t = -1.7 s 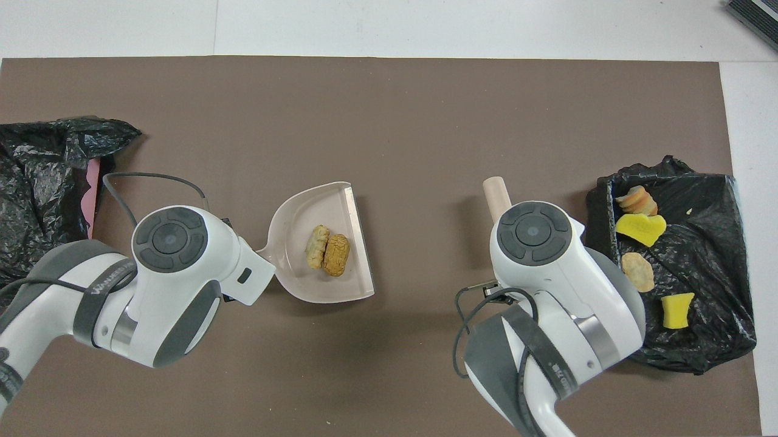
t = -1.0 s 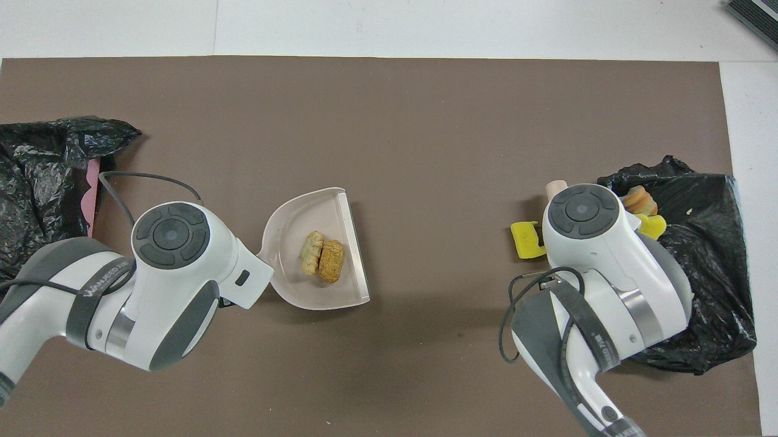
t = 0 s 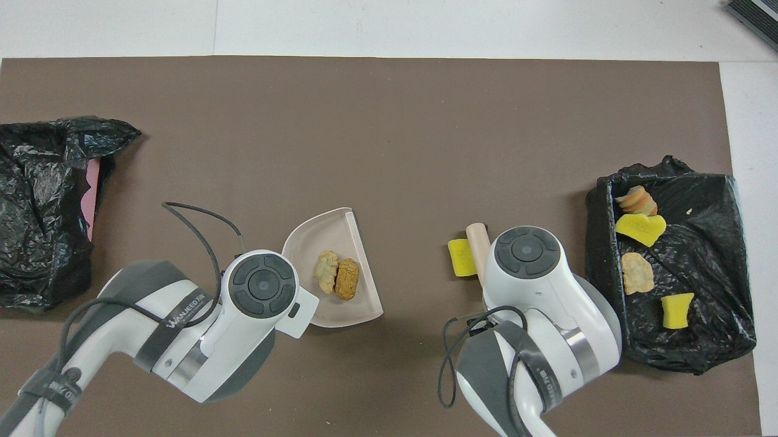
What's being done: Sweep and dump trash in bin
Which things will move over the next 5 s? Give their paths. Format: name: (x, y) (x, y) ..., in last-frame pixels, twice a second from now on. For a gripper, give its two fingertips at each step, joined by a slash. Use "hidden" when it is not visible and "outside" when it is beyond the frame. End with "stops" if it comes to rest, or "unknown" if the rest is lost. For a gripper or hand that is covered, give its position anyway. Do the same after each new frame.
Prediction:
beige dustpan: (325, 272) (339, 280) (351, 286) (352, 280) (335, 263) (292, 236) (230, 202) (153, 180) (60, 185) (3, 196) (0, 199)
beige hand brush: (492, 289) (436, 310) (397, 320) (393, 319) (395, 324) (402, 333) (395, 356) (369, 379) (359, 379) stops
yellow scrap: (463, 257) (406, 278) (371, 292) (366, 279) (356, 260) (321, 232) (257, 202) (179, 180) (81, 183) (20, 199) (6, 206)
brown nugget: (346, 278) (348, 293) (350, 303) (352, 300) (334, 284) (289, 259) (226, 229) (147, 209) (48, 213) (2, 225) hidden
pale oblong pastry: (327, 271) (332, 281) (338, 288) (341, 283) (323, 268) (277, 242) (213, 211) (133, 189) (35, 191) hidden hidden
robot's left gripper: (251, 301)/(247, 285) (266, 306)/(263, 290) (284, 304)/(282, 289) (286, 300)/(284, 285) (280, 289)/(277, 274) (224, 259)/(222, 244) (150, 229)/(147, 213) (71, 196)/(68, 179) outside outside outside
robot's right gripper: (515, 332)/(502, 335) (457, 354)/(444, 358) (423, 372)/(409, 377) (415, 365)/(401, 370) (422, 375)/(407, 380) (427, 379)/(412, 385) (418, 410)/(402, 413) outside outside (367, 435)/(354, 436) (373, 432)/(351, 434)

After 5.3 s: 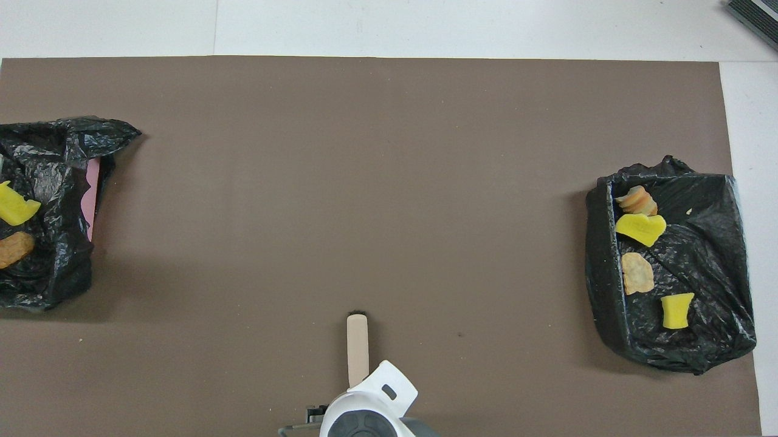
beige dustpan: hidden hidden hidden (53, 192) (134, 170) (211, 165) (292, 181) (343, 187) (365, 199) stops
brown nugget: (12, 250) (21, 259) (27, 265) (27, 265) (27, 265) hidden (27, 265) (27, 265) (27, 265) (27, 265) hidden
robot's left gripper: outside outside outside outside (93, 243)/(74, 237) (210, 236)/(191, 237) (301, 250)/(283, 251) (362, 247)/(347, 249) (379, 259)/(358, 260) (360, 225)/(313, 232) (284, 181)/(232, 189)
robot's right gripper: (378, 412)/(331, 414) (445, 373)/(389, 375) (567, 293)/(505, 296) (631, 215)/(563, 213) (673, 215)/(603, 207) (689, 229)/(619, 219) stops

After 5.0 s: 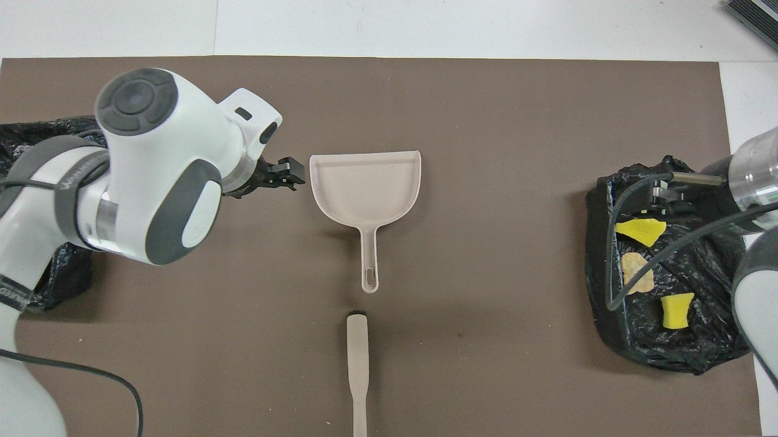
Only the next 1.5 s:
robot's left gripper: (290, 183)/(239, 191) (201, 167)/(146, 171) (135, 171)/(79, 168) (105, 183)/(43, 178)

